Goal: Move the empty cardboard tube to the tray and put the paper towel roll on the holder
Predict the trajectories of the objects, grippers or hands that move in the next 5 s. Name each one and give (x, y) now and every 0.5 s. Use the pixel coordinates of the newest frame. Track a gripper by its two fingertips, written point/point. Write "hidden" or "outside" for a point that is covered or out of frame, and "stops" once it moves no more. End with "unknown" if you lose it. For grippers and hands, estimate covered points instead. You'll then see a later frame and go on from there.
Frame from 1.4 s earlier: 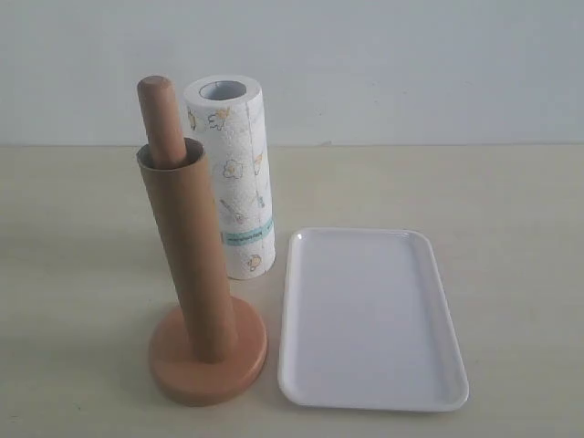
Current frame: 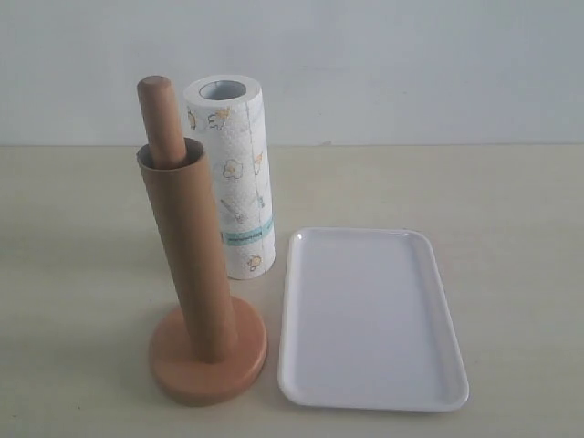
brown cardboard tube: (193, 253) (193, 253) (193, 253) (193, 253) (193, 253) (193, 253) (193, 253) (193, 253) (193, 253) (195, 251) (182, 203)
robot's right gripper: outside outside (322, 285)/(323, 283) (281, 297)/(282, 295) (325, 261)/(326, 260) (239, 309)/(277, 273) (176, 296)/(262, 234) (129, 245)/(219, 196) (126, 227)/(218, 184) (147, 203)/(200, 180) (129, 156)/(186, 133)

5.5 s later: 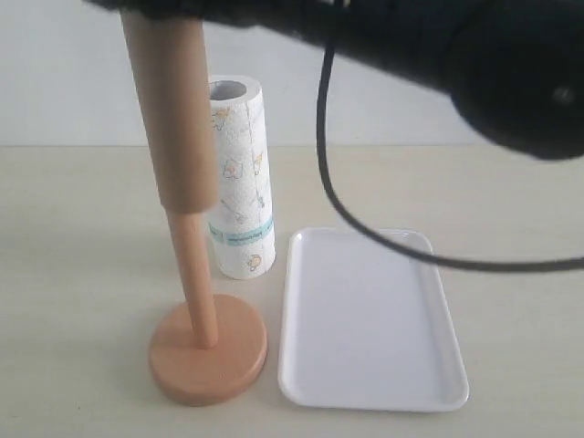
brown cardboard tube: (170, 80) hidden hidden (580, 214) (474, 250) (422, 274) (407, 292) (392, 310) (396, 325) stops
robot's right gripper: outside outside outside outside (428, 121)/(489, 129) (352, 165)/(397, 175) (348, 217)/(392, 225) (347, 235)/(389, 242) (349, 246)/(395, 252) (354, 250)/(405, 256) (374, 162)/(424, 159)

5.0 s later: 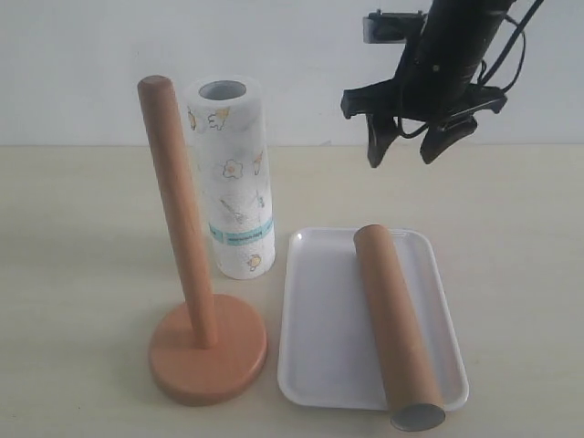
robot's right gripper: (374, 162)/(424, 159) (436, 141)/(436, 141) (545, 113)/(545, 113) outside outside outside outside outside outside stops

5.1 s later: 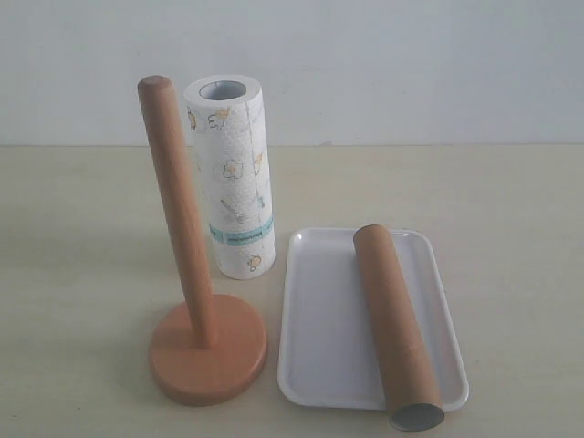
robot's left gripper: outside outside outside outside (1, 153)/(6, 154) (57, 93)/(61, 94) (79, 156)/(80, 159) (99, 142)/(124, 168) (103, 125)/(131, 164) (129, 115)/(144, 150) (213, 129)/(220, 176)

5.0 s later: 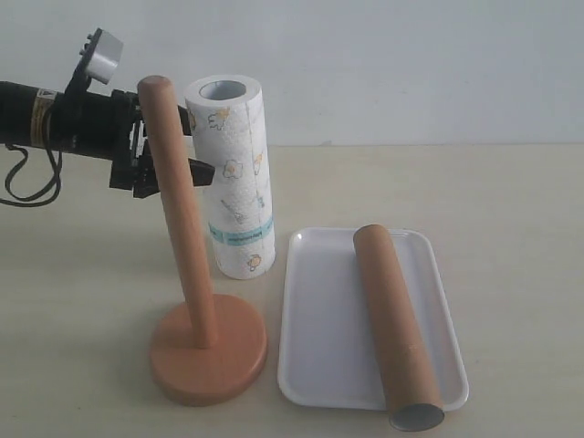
printed white paper towel roll: (234, 176) (239, 174) (243, 173) (245, 172) (244, 172) (244, 171) (224, 134) (162, 32) (75, 9) (55, 0) (82, 0)
robot's left gripper: (213, 129)/(220, 176) (236, 118)/(247, 164) (236, 115)/(249, 160) (235, 118)/(253, 155) (238, 124)/(251, 151) (238, 124)/(251, 151) (217, 82)/(232, 107) outside outside outside outside

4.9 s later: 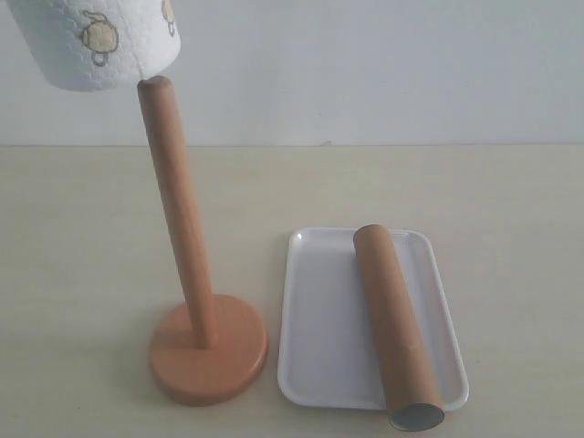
printed white paper towel roll: (78, 0) (99, 0) (114, 5) (129, 68) (149, 132) (175, 200) (191, 246) (192, 255) (181, 263) stops
robot's left gripper: outside outside outside outside (119, 47)/(147, 80) (153, 132)/(180, 177) (185, 189)/(208, 239) (183, 196)/(207, 242) (180, 229)/(204, 302) (127, 214)/(150, 282) (41, 173)/(85, 216)

